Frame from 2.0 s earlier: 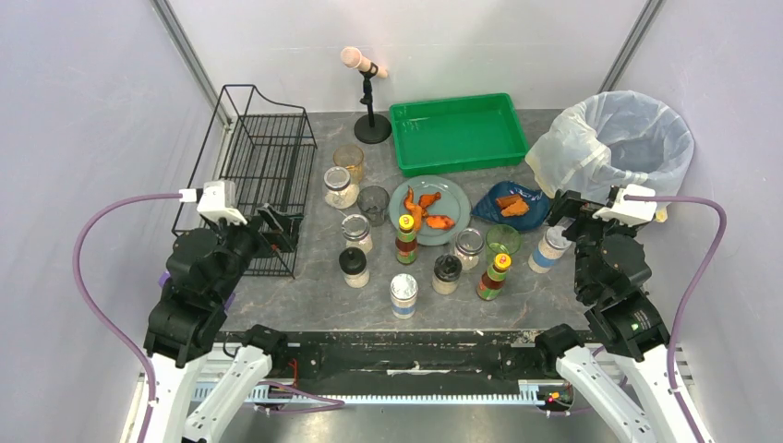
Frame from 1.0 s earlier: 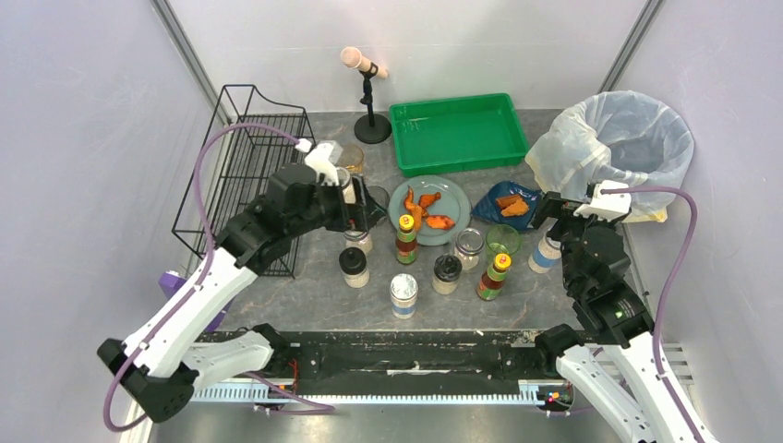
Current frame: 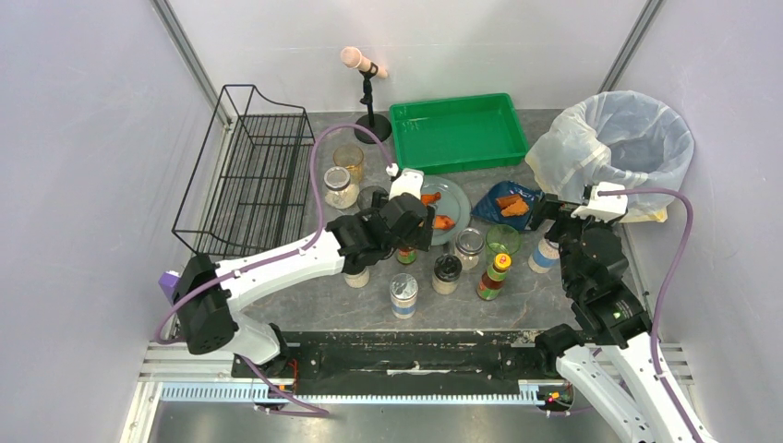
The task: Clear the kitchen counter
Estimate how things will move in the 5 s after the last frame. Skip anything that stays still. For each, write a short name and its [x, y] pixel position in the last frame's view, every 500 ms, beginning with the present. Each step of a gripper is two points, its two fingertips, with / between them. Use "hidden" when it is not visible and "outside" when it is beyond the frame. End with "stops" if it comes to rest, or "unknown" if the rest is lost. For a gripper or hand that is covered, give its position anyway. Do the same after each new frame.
sauce bottle with yellow cap: [406, 240] [406, 240] [406, 240] [401, 220] [378, 147] [289, 102] [228, 82] [228, 83] [235, 97] stops
robot's left gripper: [394, 222]/[426, 230] [391, 230]/[422, 236] [401, 231]/[415, 234] [400, 211]/[417, 216] [366, 129]/[386, 131] [262, 95]/[281, 91] [210, 75]/[227, 68] [211, 77]/[227, 69] [221, 94]/[235, 87] [224, 94]/[238, 87] [218, 91]/[247, 77]
robot's right gripper: [536, 195]/[580, 203] [536, 198]/[579, 205] [537, 199]/[580, 206] [543, 199]/[586, 208] [539, 200]/[583, 206] [525, 199]/[569, 199] [522, 205]/[565, 205] [516, 207]/[558, 207] stops

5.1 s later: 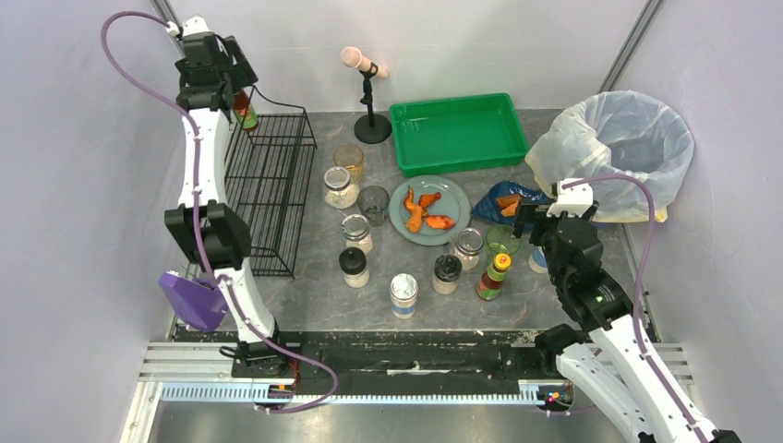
sauce bottle with yellow cap: [494, 277] [494, 277] [494, 277] [494, 277] [494, 277] [494, 277] [494, 278] [492, 283] [476, 241] [432, 183] [330, 133]
robot's left gripper: [215, 87]/[245, 72] [290, 99]/[326, 94] [396, 191]/[425, 208] [470, 242]/[489, 273] [493, 257]/[510, 286] [492, 258]/[509, 283] [497, 260]/[511, 280] [499, 269]/[508, 284] [499, 243]/[509, 260] [429, 156]/[446, 168] [316, 106]/[336, 109]
robot's right gripper: [518, 208]/[560, 209] [524, 204]/[567, 207] [535, 200]/[580, 204] [544, 196]/[590, 202] [553, 197]/[601, 202] [556, 199]/[604, 204] [551, 199]/[599, 202] [550, 199]/[598, 202] [557, 198]/[606, 205] [557, 199]/[605, 206] [543, 200]/[589, 203]

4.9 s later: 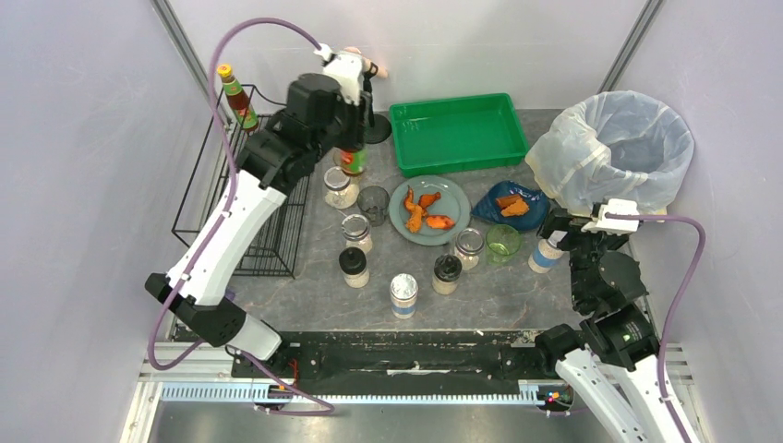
sauce bottle with yellow cap: [350, 141] [270, 111] [213, 97] [219, 103] [228, 119] stops
robot's left gripper: [346, 119]/[365, 124] [237, 80]/[257, 76] [190, 81]/[209, 75] [202, 88]/[219, 82] [213, 111]/[228, 104] [214, 110]/[229, 103] [205, 111]/[232, 99] [221, 112]/[252, 100] [321, 180]/[353, 182] [370, 242]/[398, 257] [389, 274]/[415, 294]
robot's right gripper: [548, 200]/[595, 204] [528, 200]/[573, 199] [525, 201]/[570, 199] [522, 202]/[567, 199] [521, 203]/[565, 200] [521, 204]/[565, 201] [524, 203]/[568, 201] [526, 203]/[570, 201] [516, 215]/[557, 213] [518, 217]/[559, 220] [516, 222]/[556, 225]

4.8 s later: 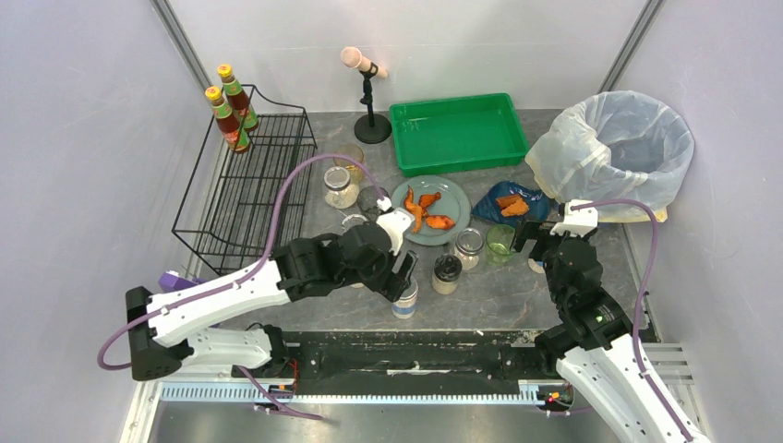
tall jar with blue label: [404, 295] [404, 295] [407, 289] [393, 201] [265, 148] [203, 147] [201, 163] [210, 170] stops
robot's left gripper: [382, 263]/[408, 283] [391, 280]/[417, 299] [397, 277]/[418, 290] [374, 187]/[401, 194] [246, 146]/[274, 139] [170, 150]/[196, 135] [189, 163]/[213, 150] [198, 171]/[219, 159] [195, 173]/[224, 156] [200, 165]/[232, 146] [273, 181]/[306, 177]
robot's right gripper: [517, 221]/[557, 225] [513, 223]/[553, 225] [515, 223]/[556, 224] [516, 220]/[558, 219] [514, 220]/[556, 215] [504, 223]/[545, 213] [507, 223]/[550, 213] [508, 224]/[551, 214] [509, 225]/[551, 214] [520, 216]/[565, 209] [526, 206]/[572, 203]

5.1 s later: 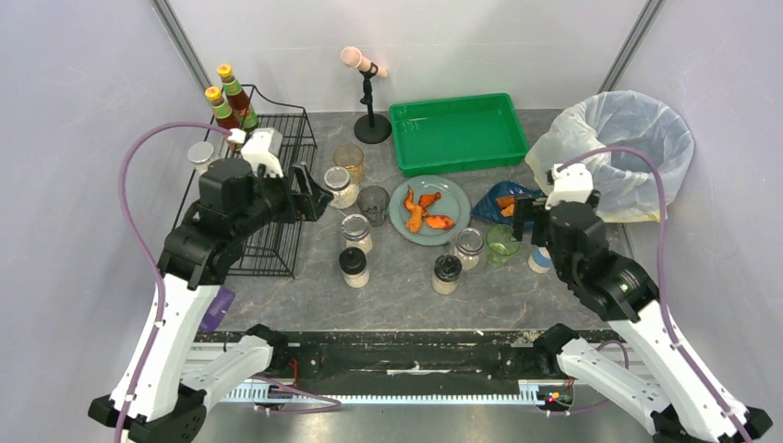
tall jar with blue label: [549, 248] [549, 248] [549, 248] [547, 243] [539, 218] [499, 209] [438, 230] [409, 244] [405, 245] [403, 245] [389, 235]
robot's left gripper: [301, 193]/[331, 194] [335, 208]/[361, 216] [343, 216]/[368, 226] [347, 219]/[371, 232] [380, 222]/[401, 242] [380, 215]/[401, 236] [393, 218]/[410, 245] [407, 228]/[421, 259] [405, 234]/[416, 257] [408, 229]/[419, 254] [403, 228]/[415, 249]
robot's right gripper: [516, 212]/[561, 210] [528, 230]/[570, 236] [542, 235]/[576, 244] [545, 234]/[569, 239] [542, 212]/[568, 212] [502, 194]/[525, 185] [435, 225]/[450, 207] [402, 239]/[414, 217] [399, 238]/[412, 216] [396, 238]/[408, 216] [397, 234]/[415, 207]

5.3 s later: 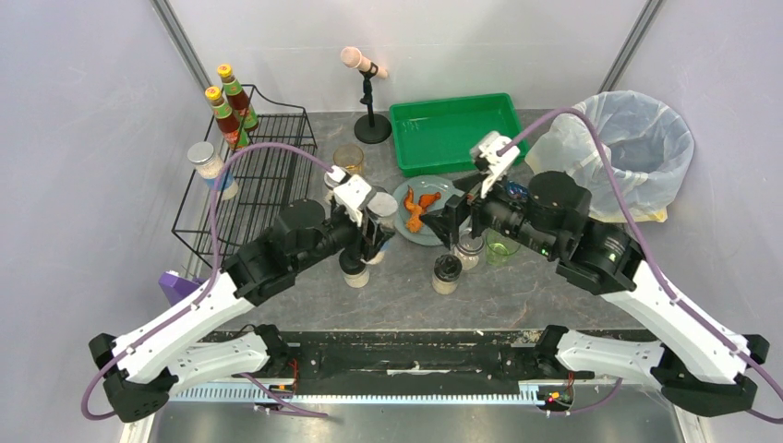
tall jar with blue label: [379, 228] hidden hidden hidden hidden hidden hidden [208, 201] stops
robot's left gripper: [375, 213]/[394, 230] [269, 158]/[299, 159] [175, 164]/[204, 151] [168, 181]/[191, 164] [185, 199]/[205, 183] [186, 202]/[210, 181] [182, 201]/[211, 176] [173, 189]/[207, 164] [253, 192]/[285, 181] [308, 229]/[337, 226] [327, 252]/[359, 254]
robot's right gripper: [421, 213]/[452, 183] [435, 212]/[471, 186] [437, 223]/[471, 196] [446, 241]/[477, 211] [447, 247]/[478, 217] [448, 246]/[479, 217] [452, 245]/[483, 216] [457, 242]/[491, 215] [460, 240]/[496, 217] [465, 225]/[504, 212] [477, 220]/[517, 214]

